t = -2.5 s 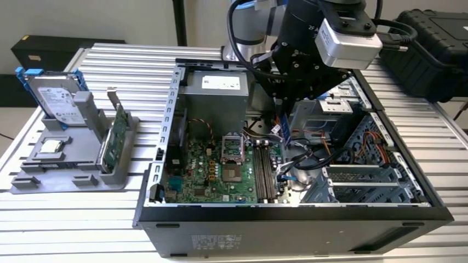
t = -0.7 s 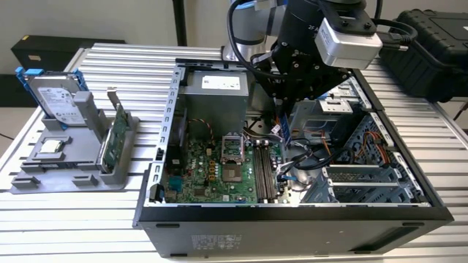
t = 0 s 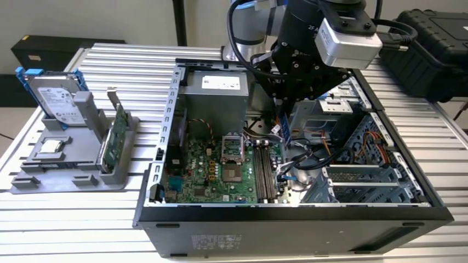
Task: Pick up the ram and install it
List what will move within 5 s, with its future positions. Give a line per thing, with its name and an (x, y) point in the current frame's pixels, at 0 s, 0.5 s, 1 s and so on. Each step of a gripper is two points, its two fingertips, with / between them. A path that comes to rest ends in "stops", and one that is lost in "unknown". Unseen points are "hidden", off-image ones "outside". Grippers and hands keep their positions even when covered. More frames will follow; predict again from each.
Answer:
blue RAM stick: (282, 116) (282, 116) (280, 119) (278, 123) (277, 126) (276, 127) (276, 128) (277, 129) (278, 132) (277, 136) (277, 139)
gripper: (281, 114)/(281, 114) (280, 114)/(280, 114) (279, 117)/(279, 117) (277, 121)/(277, 121) (276, 123)/(276, 123) (276, 124)/(276, 124) (276, 124)/(276, 124) (276, 126)/(276, 126) (277, 131)/(277, 131) (276, 135)/(276, 135) (275, 138)/(275, 138)

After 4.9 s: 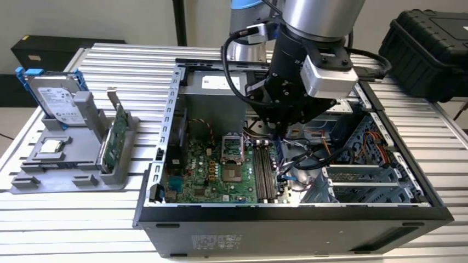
blue RAM stick: (276, 138) (277, 141) (277, 144) (278, 145) (278, 148) (278, 150) (278, 151) (278, 153) stops
gripper: (275, 138)/(275, 138) (275, 141)/(275, 141) (276, 143)/(276, 143) (277, 144)/(277, 144) (277, 146)/(277, 146) (277, 148)/(277, 148) (277, 151)/(277, 151) (276, 153)/(276, 153) stops

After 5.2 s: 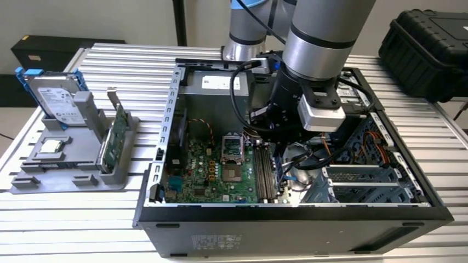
blue RAM stick: (277, 156) (278, 157) (278, 157) (278, 157) (278, 158) (277, 159) (276, 160) (275, 162) stops

